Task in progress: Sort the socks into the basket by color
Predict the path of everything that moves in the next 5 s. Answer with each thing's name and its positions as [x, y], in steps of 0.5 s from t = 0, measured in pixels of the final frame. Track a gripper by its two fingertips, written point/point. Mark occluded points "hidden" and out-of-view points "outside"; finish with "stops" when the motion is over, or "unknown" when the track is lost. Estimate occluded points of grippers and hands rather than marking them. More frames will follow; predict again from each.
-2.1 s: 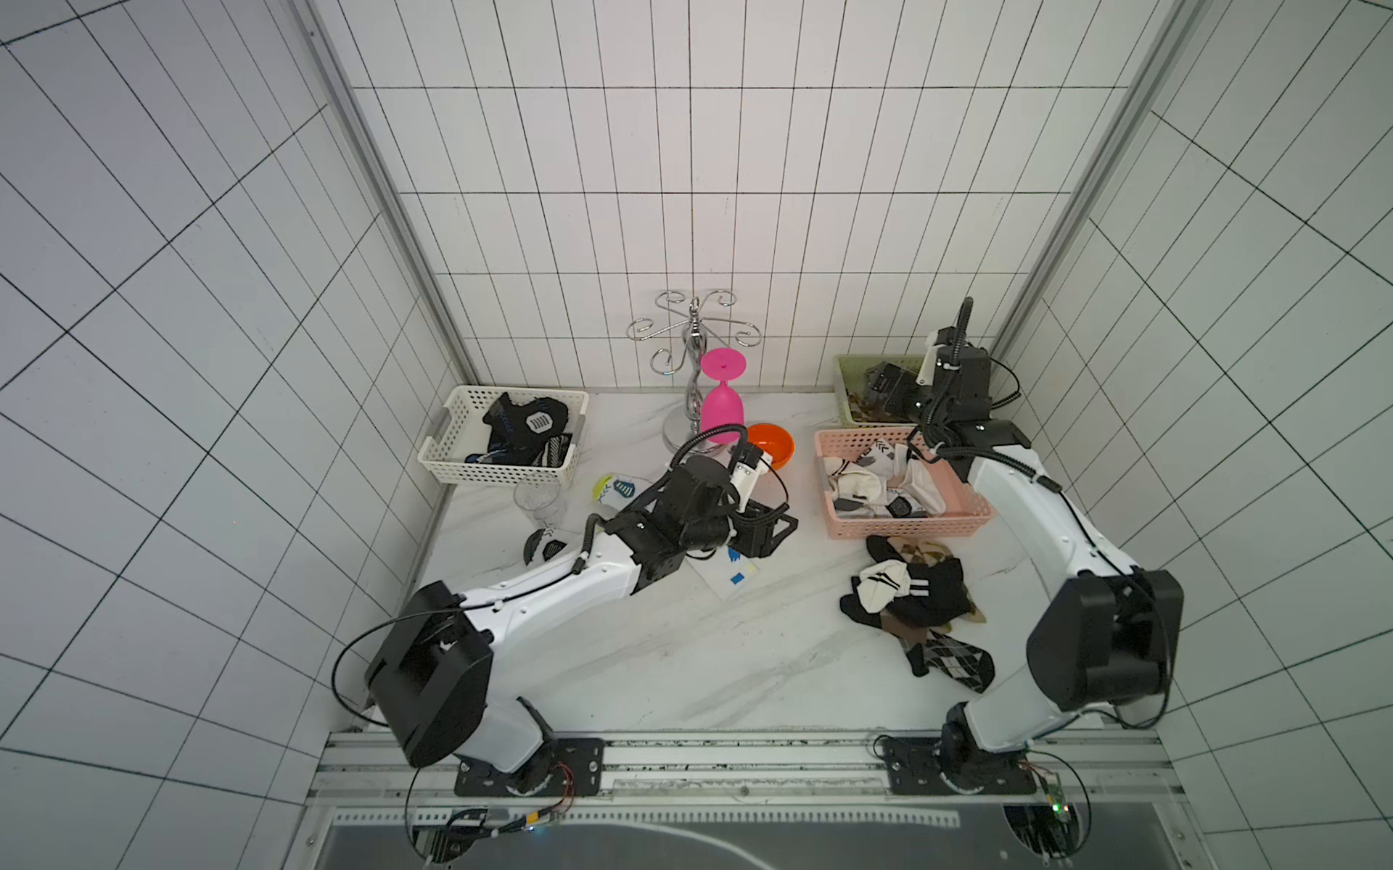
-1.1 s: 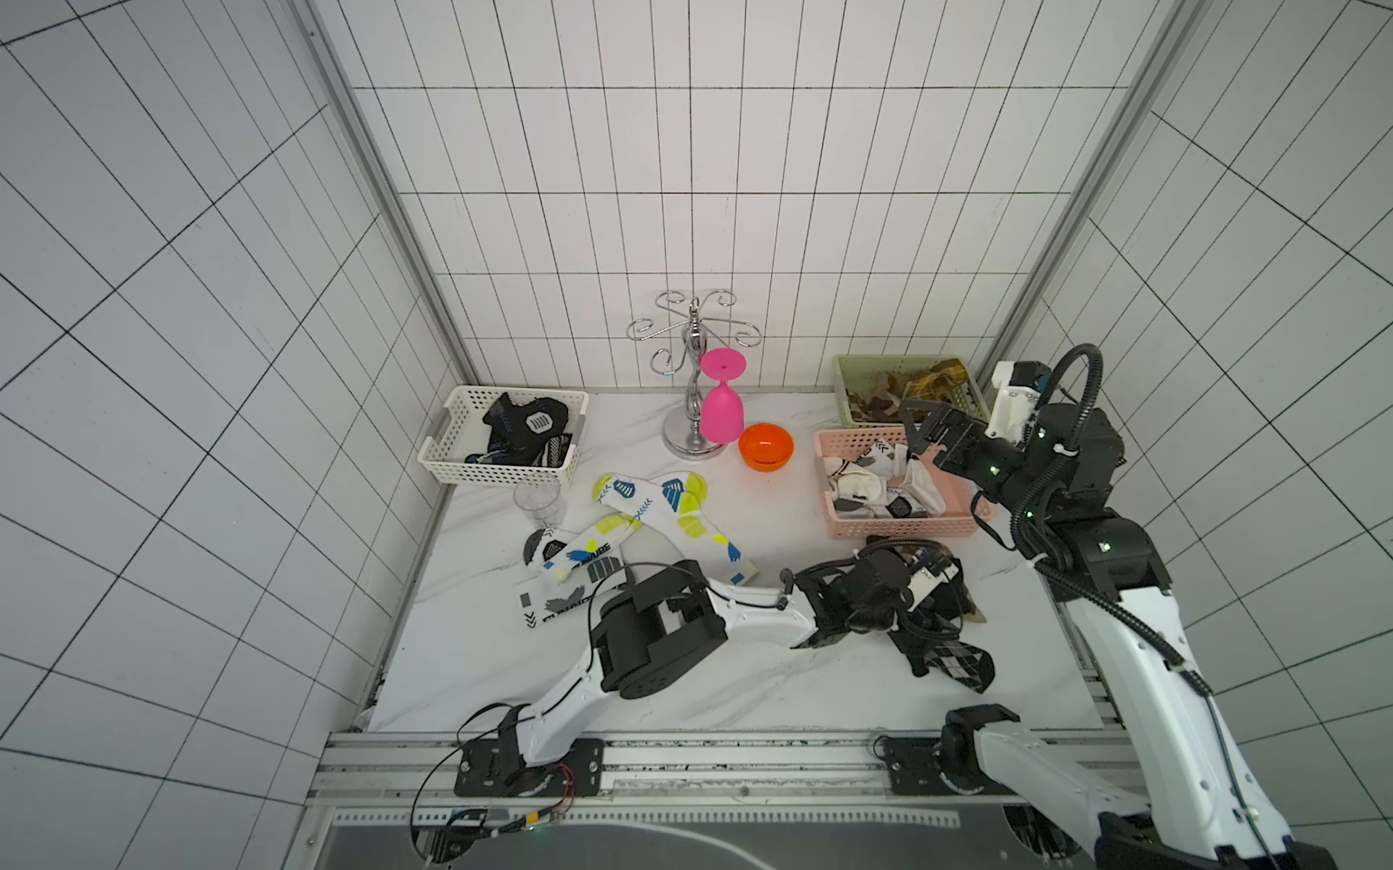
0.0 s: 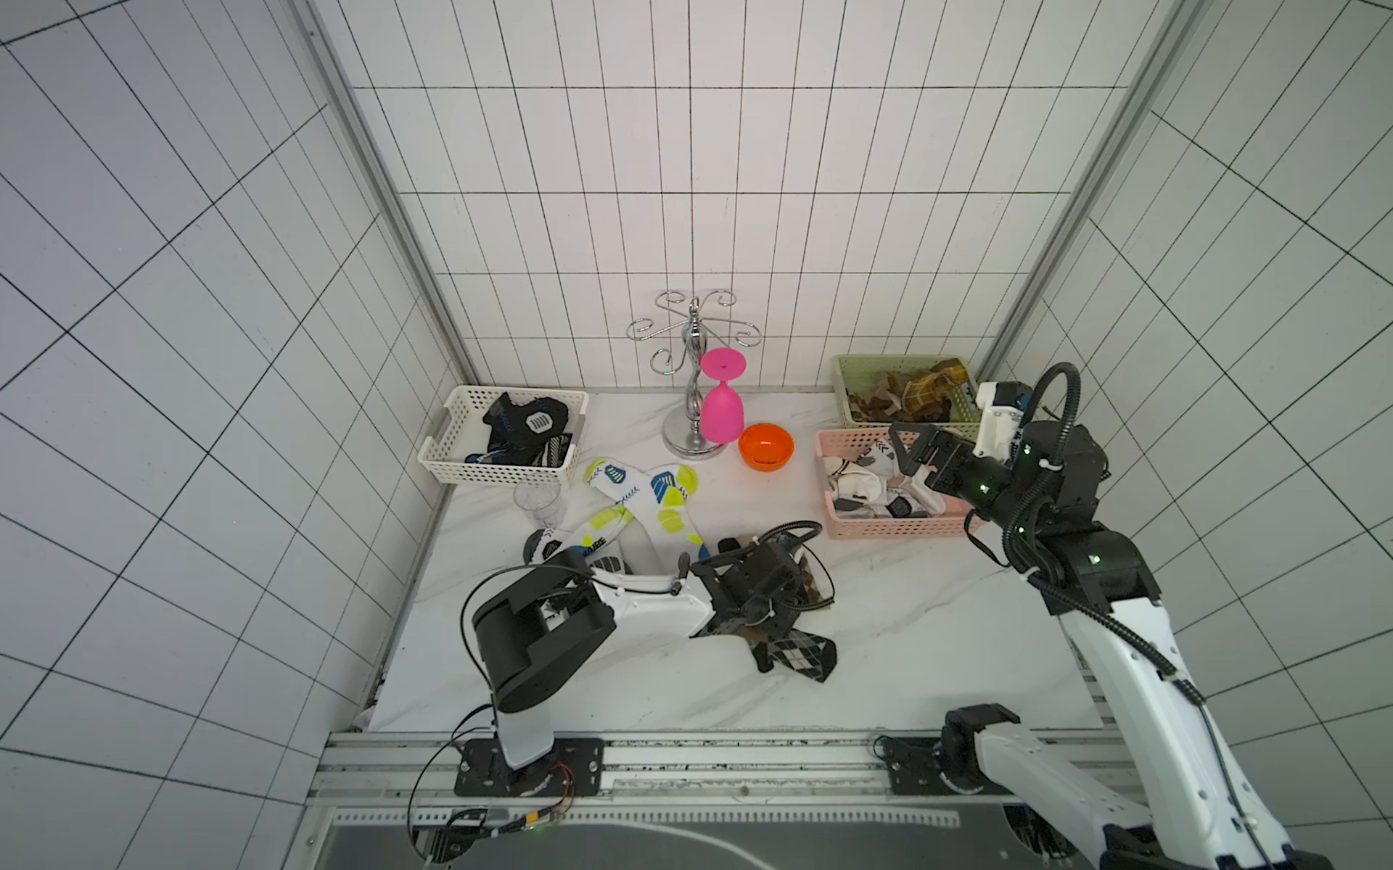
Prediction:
brown argyle sock: [784, 568] [779, 570] [779, 570] [780, 571] [781, 572] [782, 562] [784, 539] [791, 510] [800, 483] [795, 481] [802, 499]
left gripper: [792, 600]/[784, 618] [794, 537]/[775, 568] [775, 542]/[751, 559] [775, 540]/[752, 559] [778, 543]/[762, 557] [780, 534]/[772, 542] [788, 503]/[782, 510] [797, 468]/[793, 475] [799, 435]/[797, 442] [770, 433]/[766, 444] [777, 451]/[760, 476]
right gripper: [890, 428]/[903, 468] [879, 442]/[895, 481] [868, 446]/[888, 483] [854, 448]/[875, 482] [848, 450]/[870, 484] [840, 458]/[864, 492] [822, 476]/[855, 509] [807, 492]/[844, 525] [797, 502]/[830, 531] [801, 498]/[811, 508] [801, 491]/[808, 498]

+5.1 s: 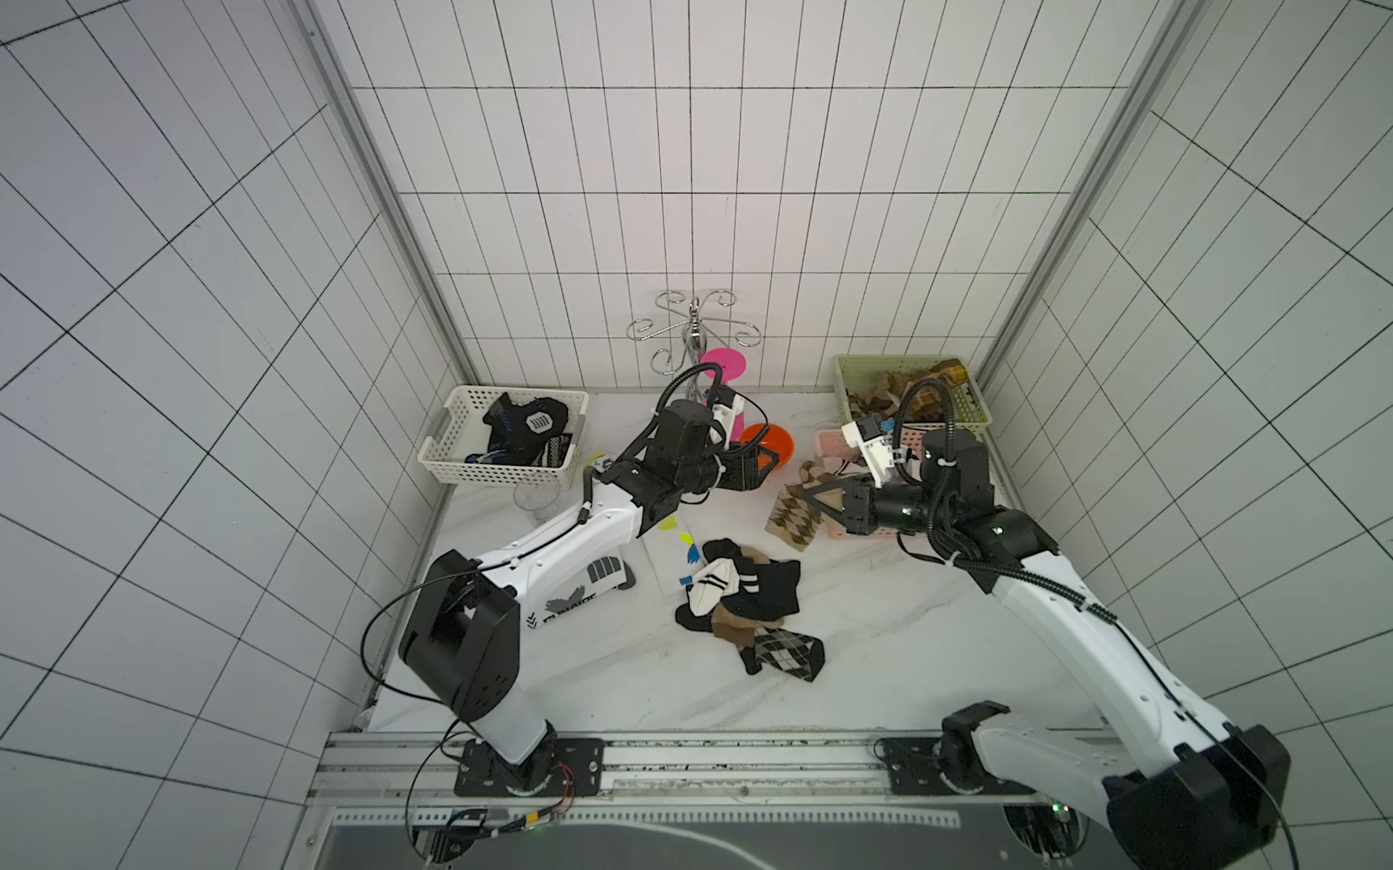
brown argyle sock: [803, 502] [780, 502] [767, 503] [768, 505] [761, 501] [752, 501] [758, 506] [809, 439] [858, 373] [863, 381] [867, 388]
left gripper: [779, 455]/[760, 483] [777, 493]/[754, 522] [777, 508]/[758, 532] [781, 489]/[777, 498] [766, 484]/[762, 492] [751, 482]/[748, 489] [760, 481]/[758, 488] [747, 480]/[730, 504] [732, 479]/[701, 520] stops
right gripper: [801, 489]/[808, 496] [793, 480]/[797, 486] [787, 475]/[789, 482] [786, 478]/[788, 485] [793, 478]/[792, 493] [792, 475]/[787, 503] [779, 480]/[771, 503] [820, 420]/[815, 436] [860, 360]/[860, 372] [861, 368]/[862, 383] [862, 375]/[864, 394]

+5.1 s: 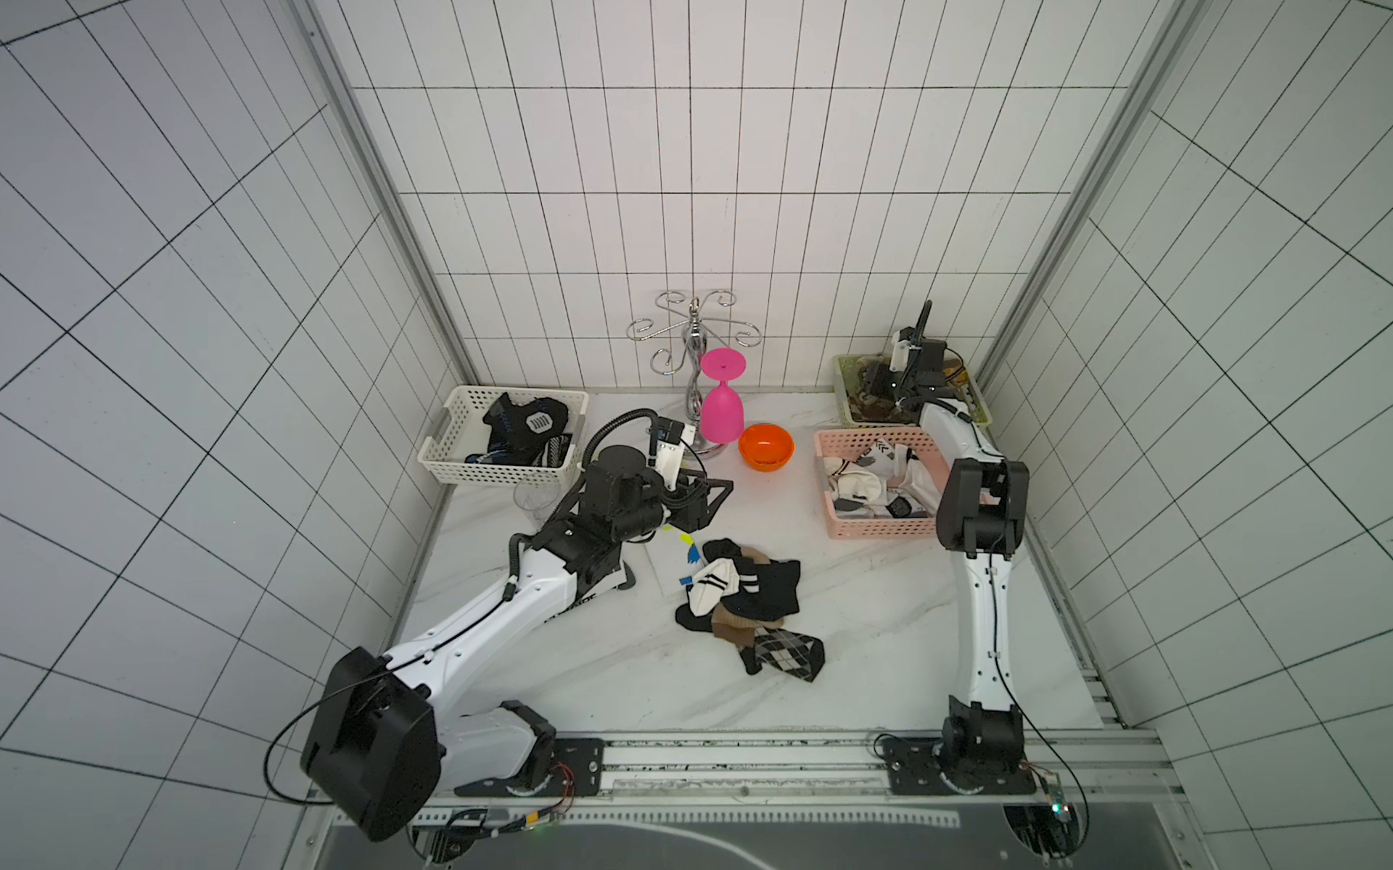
left gripper: [734, 483]/[705, 522] [728, 483]/[700, 524] [723, 486]/[696, 527] [724, 487]/[698, 527] [727, 487]/[701, 526] [726, 485]/[700, 525] [724, 488]/[697, 529] [745, 533]/[721, 571] [776, 610]/[752, 637] [778, 632]/[754, 656] [761, 633]/[750, 645]
right gripper: [862, 376]/[864, 396] [867, 353]/[870, 376] [858, 367]/[860, 388] [857, 379]/[859, 397] [866, 382]/[869, 399] [873, 363]/[874, 386] [872, 338]/[874, 366] [847, 355]/[856, 388] [825, 400]/[841, 433] [824, 418]/[842, 450] [821, 422]/[841, 456]

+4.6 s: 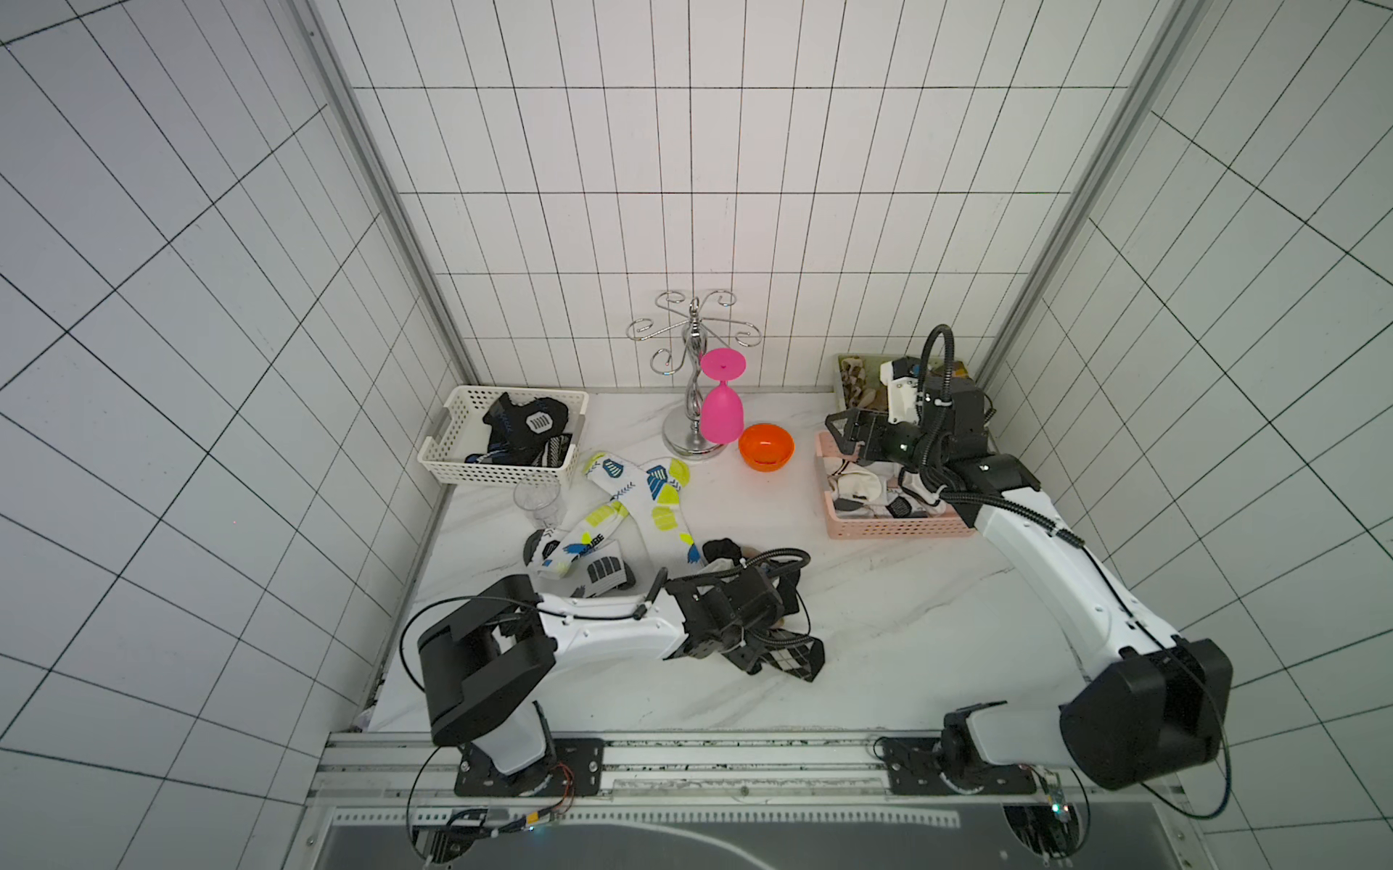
plain tan sock: [740, 618] [740, 618] [743, 588] [749, 538] [754, 502] [763, 489] [781, 475] [816, 431] [845, 378] [858, 370] [867, 376]
black sock with white cuff stripes: [766, 589] [766, 589] [805, 603] [829, 609] stops
left gripper: [777, 633]/[753, 657] [757, 633]/[749, 642] [753, 563]/[747, 572] [749, 496]/[745, 503] [755, 454]/[753, 461] [750, 446]/[748, 452] [736, 471]/[718, 499] [730, 487]/[702, 531] [721, 490]/[694, 535] stops
right gripper: [825, 420]/[842, 452] [821, 422]/[840, 457] [804, 437]/[833, 470] [792, 456]/[808, 479] [783, 468]/[785, 484] [777, 474]/[779, 486] [792, 454]/[794, 460] [823, 401]/[825, 407] [846, 355]/[848, 363] [857, 349]/[859, 358] [868, 355]/[871, 363]

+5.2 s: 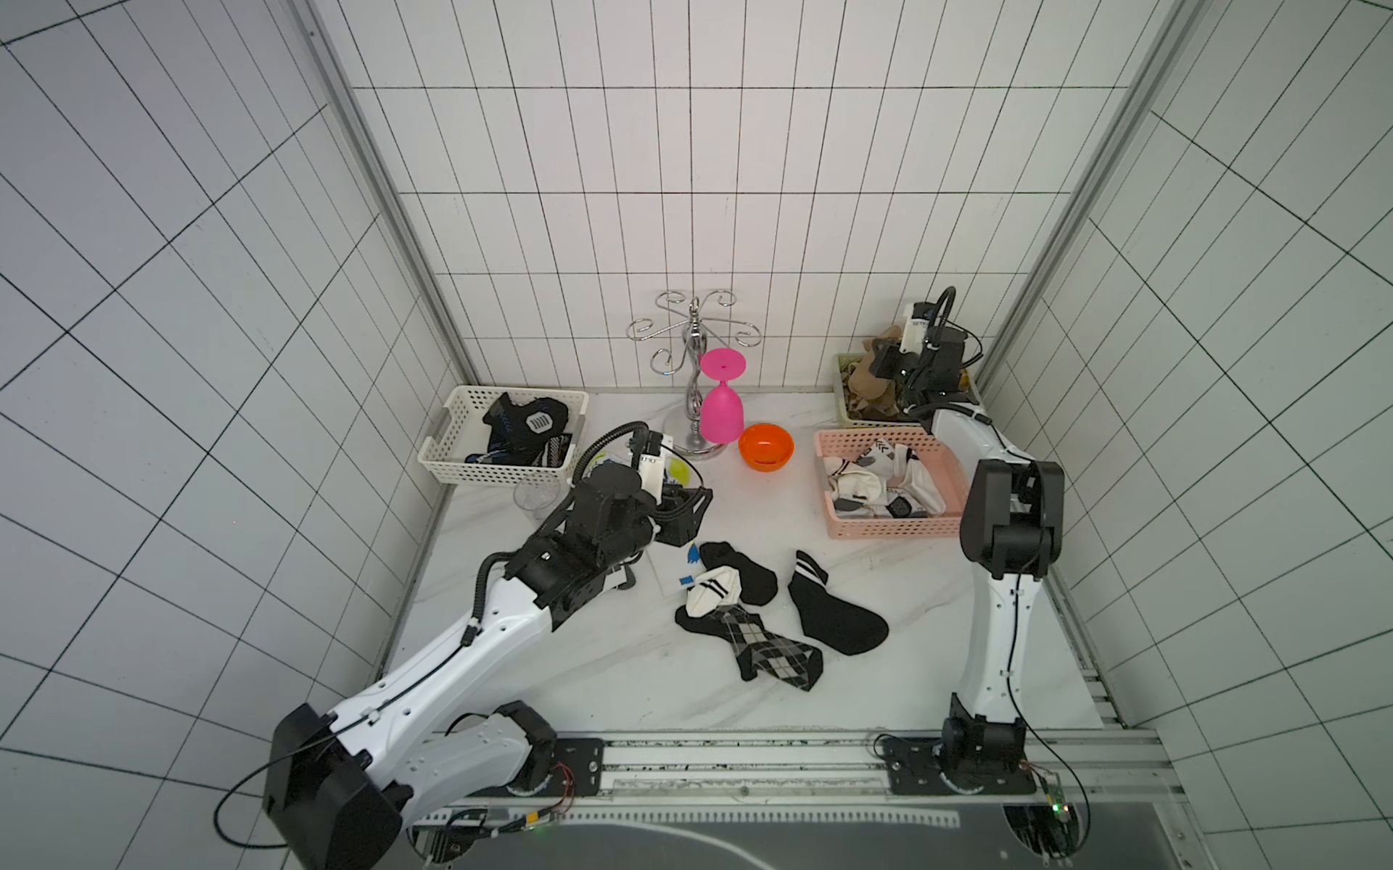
white sock with black stripes: [712, 592] [712, 592] [712, 592] [712, 592] [712, 592] [712, 592] [712, 592] hidden hidden [738, 527] [765, 489]
left gripper: [712, 492]/[688, 537] [714, 489]/[690, 537] [719, 486]/[698, 532] [719, 484]/[698, 531] [716, 487]/[693, 534] [721, 515]/[698, 557] [735, 566]/[715, 599] [731, 593]/[716, 613] [726, 584]/[720, 593] [743, 541]/[739, 549] [766, 501]/[762, 510]
right gripper: [875, 355]/[877, 363] [888, 370]/[890, 378] [898, 383]/[900, 403] [898, 373]/[900, 396] [894, 355]/[898, 379] [868, 362]/[878, 389] [826, 407]/[843, 438] [813, 440]/[836, 473] [805, 453]/[833, 486] [782, 472]/[813, 500] [763, 484]/[776, 500]

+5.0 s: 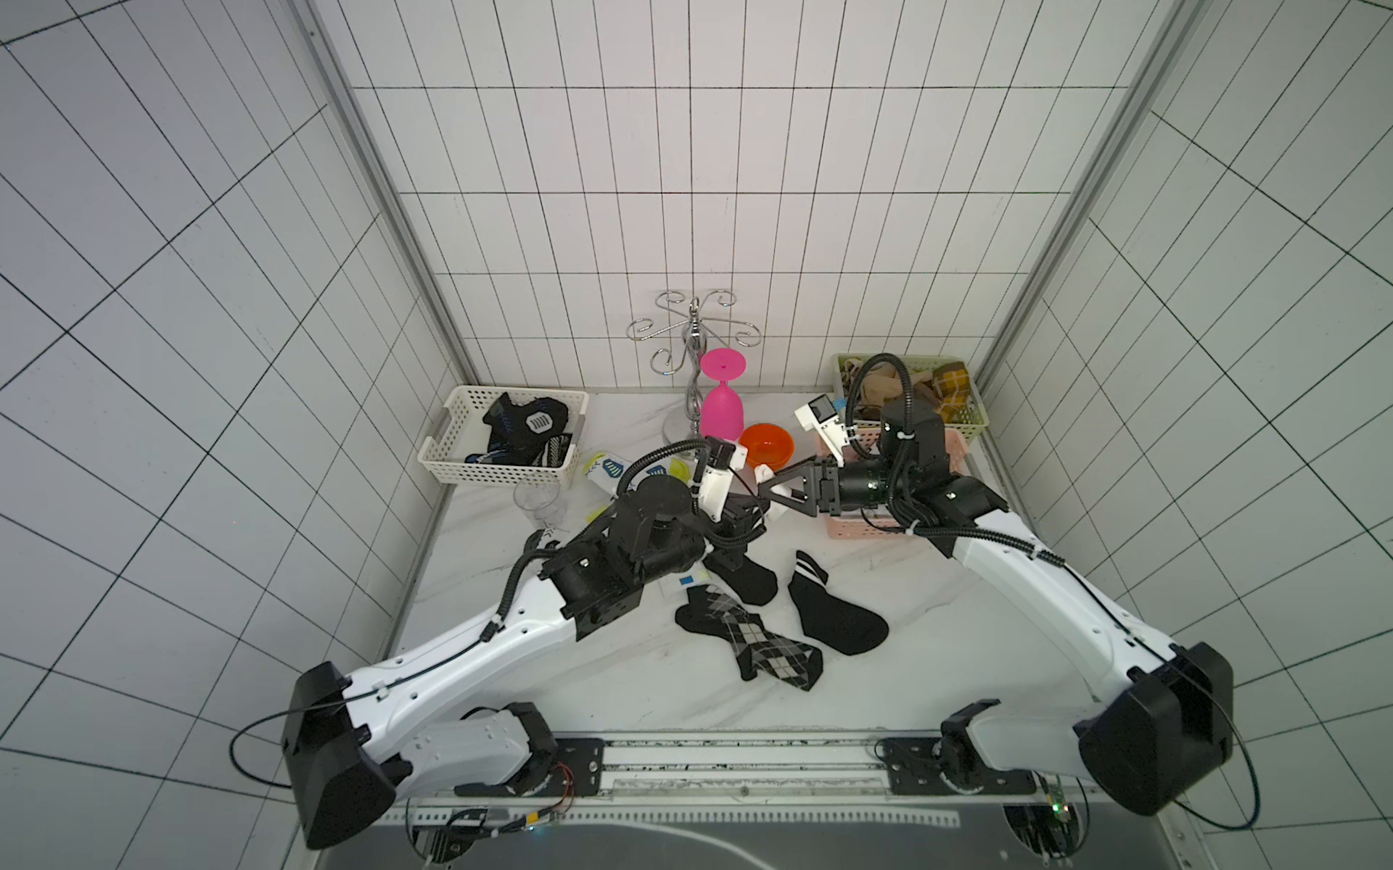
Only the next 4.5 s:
white sock with black stripes: [762, 489] [803, 483] [844, 476] [886, 470] [882, 471] [881, 472] [881, 472] [881, 472] hidden hidden
white sock with yellow and blue patches: [673, 520] [673, 520] [673, 520] [673, 520] [673, 520] [673, 520] [670, 517] [664, 506] [696, 506] [725, 516]
left gripper: [768, 500]/[764, 509] [740, 510]/[732, 525] [712, 519]/[700, 541] [683, 529]/[668, 557] [674, 529]/[653, 550] [667, 529]/[649, 541] [659, 523]/[651, 529] [662, 496]/[656, 503] [686, 482]/[683, 490] [718, 486]/[716, 493]
right gripper: [760, 485]/[773, 500] [805, 476]/[815, 491] [851, 466]/[857, 481] [897, 457]/[899, 472] [866, 440]/[874, 467] [842, 430]/[854, 461] [830, 430]/[848, 463] [797, 439]/[827, 474] [757, 459]/[793, 492] [734, 483]/[751, 497]

